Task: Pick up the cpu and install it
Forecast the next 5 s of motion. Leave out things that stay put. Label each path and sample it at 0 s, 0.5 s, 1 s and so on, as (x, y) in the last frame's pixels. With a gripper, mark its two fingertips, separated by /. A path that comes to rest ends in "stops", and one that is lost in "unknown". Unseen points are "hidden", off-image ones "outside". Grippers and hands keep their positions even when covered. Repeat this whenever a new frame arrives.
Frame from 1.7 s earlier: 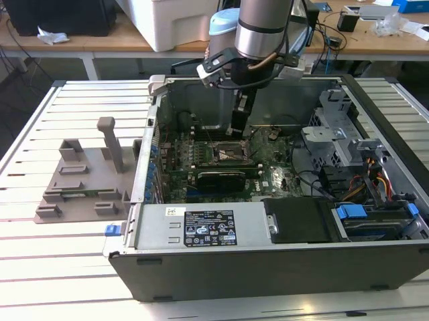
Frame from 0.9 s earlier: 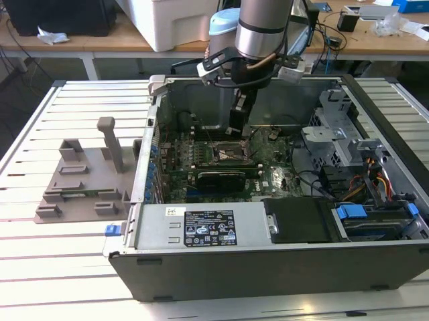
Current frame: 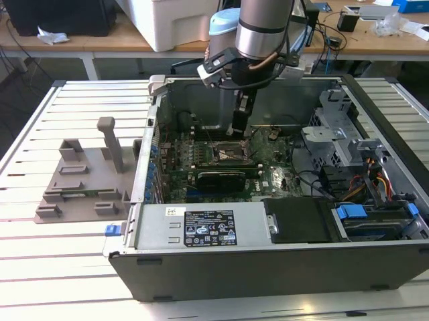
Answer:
gripper: (237, 138)/(241, 125) (239, 139)/(239, 126) (241, 139)/(238, 126) stops

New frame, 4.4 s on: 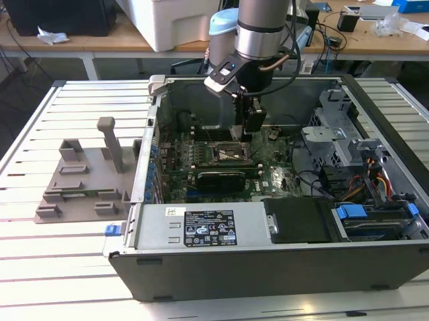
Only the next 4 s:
silver square CPU chip: (240, 133) (240, 134) (239, 134) (239, 136) (239, 137) (239, 139) (237, 141) (235, 144) (232, 147)
gripper: (245, 140)/(239, 128) (244, 141)/(238, 128) (243, 142)/(238, 129) (243, 143)/(238, 131) (243, 146)/(238, 133) (242, 147)/(237, 134) (239, 149)/(234, 137) (236, 152)/(233, 139) (232, 154)/(230, 141)

